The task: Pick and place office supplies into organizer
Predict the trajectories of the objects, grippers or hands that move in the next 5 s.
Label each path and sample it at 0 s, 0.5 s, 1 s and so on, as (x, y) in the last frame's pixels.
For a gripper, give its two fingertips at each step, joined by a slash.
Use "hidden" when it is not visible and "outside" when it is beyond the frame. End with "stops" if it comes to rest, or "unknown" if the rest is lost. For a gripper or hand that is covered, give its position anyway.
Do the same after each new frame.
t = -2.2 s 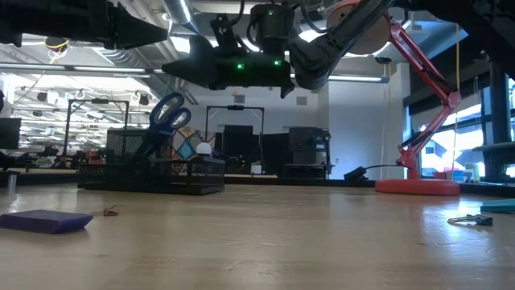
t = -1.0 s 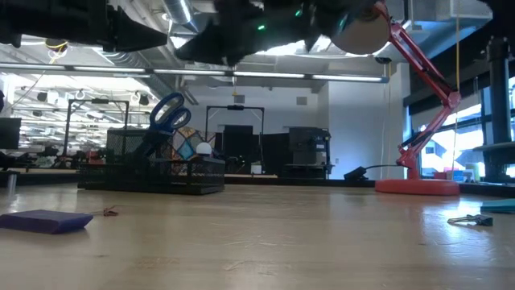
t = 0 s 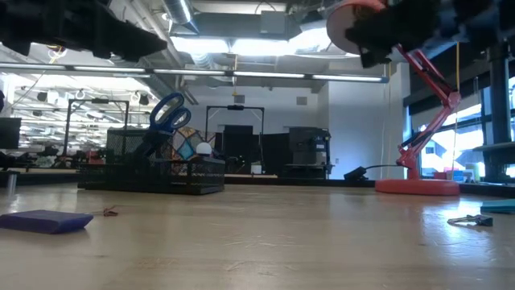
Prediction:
purple eraser: (45, 221) (45, 221) (45, 221) (45, 221) (45, 221) (45, 221) (52, 219) (53, 160) (77, 148) (106, 151) hidden
robot's left gripper: (167, 45)/(158, 40) (181, 38)/(165, 33) (195, 52)/(167, 38) (142, 86)/(100, 67) (91, 187)/(30, 188) (74, 229)/(2, 243) (68, 232)/(28, 241) (60, 196)/(40, 196) (118, 97)/(114, 97) (122, 129)/(120, 132) (126, 156)/(124, 158)
robot's right gripper: (351, 18)/(342, 26) (363, 32)/(355, 39) (352, 47)/(346, 53) (353, 55)/(347, 60) (360, 78)/(354, 84) stops

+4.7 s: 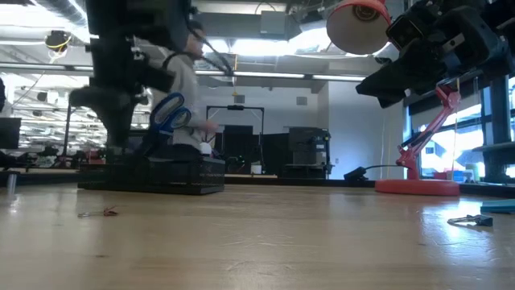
robot's left gripper: (124, 141)/(122, 143) (122, 161)/(120, 163) (124, 161)/(121, 165) (117, 161)/(113, 165) (138, 124)/(133, 124) (137, 85)/(114, 59) (110, 169)/(93, 166) (123, 178)/(119, 177) (109, 180)/(105, 177) (107, 198)/(103, 199) (112, 217)/(107, 221)
robot's right gripper: (360, 79)/(354, 84) (360, 79)/(354, 85) (360, 80)/(354, 85) (361, 80)/(355, 86) (361, 82)/(355, 87) (361, 82)/(355, 87) (362, 83)/(356, 89) (368, 97)/(362, 102) (367, 97)/(361, 102) (366, 94)/(360, 99) (366, 92)/(359, 97)

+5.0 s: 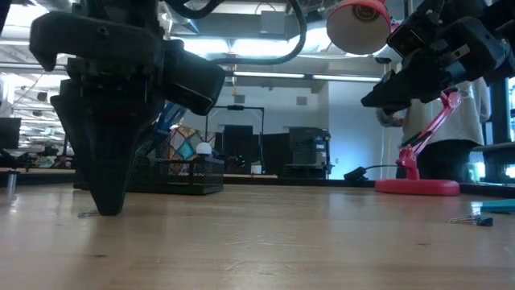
red binder clip: (102, 212) (102, 212) (101, 211) (144, 98) (131, 108) hidden hidden hidden hidden hidden hidden
robot's left gripper: (112, 217)/(107, 221) (110, 219)/(108, 222) (116, 216)/(112, 218) (148, 98)/(146, 95) (131, 95)/(131, 96) (126, 140)/(126, 141) (124, 156)/(124, 158) (124, 154)/(124, 157) (173, 100)/(172, 96) (206, 39)/(201, 31) (196, 54)/(190, 46)
robot's right gripper: (366, 92)/(359, 97) (366, 92)/(359, 97) (366, 92)/(359, 97) (365, 91)/(359, 96) (363, 86)/(357, 91) (363, 86)/(357, 91) (363, 86)/(357, 91) (363, 86)/(357, 91) (363, 86)/(357, 91) (370, 79)/(363, 86) (430, 63)/(416, 76)

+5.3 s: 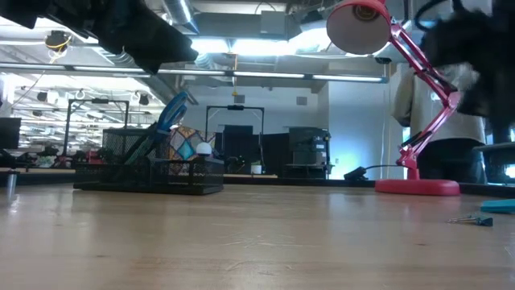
blue sticky note pad: (504, 206) (504, 207) (504, 208) (461, 209) (353, 204) (312, 204) (311, 204) (318, 202) (325, 202) (328, 202) (329, 202)
robot's left gripper: (196, 54)/(191, 47) (196, 56)/(190, 48) (196, 56)/(190, 48) (196, 56)/(190, 48) (233, 73)/(230, 66) (278, 179)/(279, 180) (273, 203)/(276, 205) (270, 219)/(272, 220) (275, 220)/(276, 220) stops
robot's right gripper: (504, 115)/(494, 126) outside outside (495, 219)/(485, 218) (361, 209)/(357, 210) (330, 202)/(326, 203) (326, 199)/(322, 200) (318, 192)/(314, 193) (340, 159)/(327, 165) (358, 173)/(345, 169) (383, 177)/(367, 174)

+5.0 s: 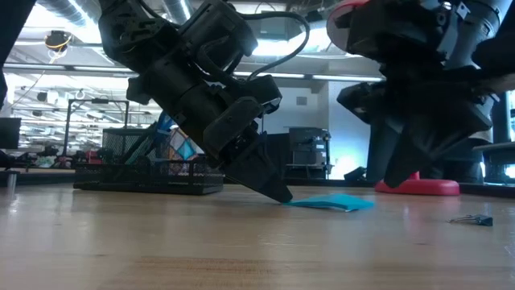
blue sticky note pad: (329, 202) (329, 202) (329, 202) (327, 202) (323, 198) (319, 193) (321, 199) (317, 198) (315, 197) (321, 196) (332, 194)
robot's left gripper: (275, 220)/(276, 220) (276, 219)/(277, 220) (277, 219)/(278, 219) (277, 218)/(278, 219) (277, 218)/(278, 219) (278, 218)/(279, 219) (279, 217)/(281, 217) (280, 217)/(282, 217) (291, 163)/(293, 162) (291, 193)/(292, 193) (313, 215)/(315, 215)
robot's right gripper: (383, 177)/(367, 174) (359, 168)/(347, 165) (355, 168)/(337, 161) (358, 217)/(340, 199) (350, 219)/(335, 198) (330, 213)/(322, 193) (314, 207)/(312, 191) (331, 215)/(326, 198) (332, 217)/(326, 199) (331, 215)/(325, 198) (336, 217)/(328, 199)

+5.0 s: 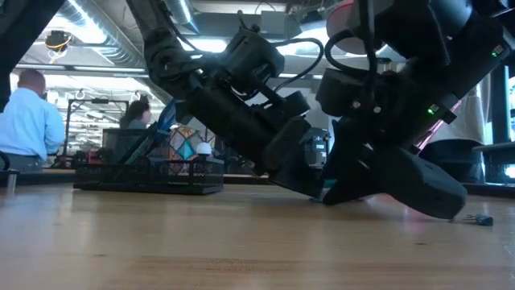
blue sticky note pad: (332, 194) (338, 194) (341, 192) (342, 188) (343, 185) (329, 167) (316, 150) (290, 128) (213, 89) (188, 115) (185, 135)
blue binder clip: (475, 220) (503, 222) (505, 222) (500, 223) (495, 224) (498, 225) (501, 225) stops
robot's left gripper: (313, 215)/(315, 215) (313, 216)/(315, 216) (314, 217)/(316, 217) (317, 218)/(319, 218) (316, 217)/(318, 217) (316, 214)/(318, 214) (273, 160)/(272, 159) (220, 56)/(218, 52) (180, 34)/(177, 30) (168, 32)/(165, 28) (168, 33)/(165, 30)
robot's right gripper: (336, 217)/(328, 199) (360, 213)/(348, 193) (356, 207)/(346, 187) (345, 201)/(339, 183) (347, 202)/(341, 186) (350, 202)/(349, 201) (347, 176)/(347, 176) (288, 137)/(288, 137) (208, 93)/(208, 93) (183, 115)/(183, 114) (178, 139)/(178, 139)

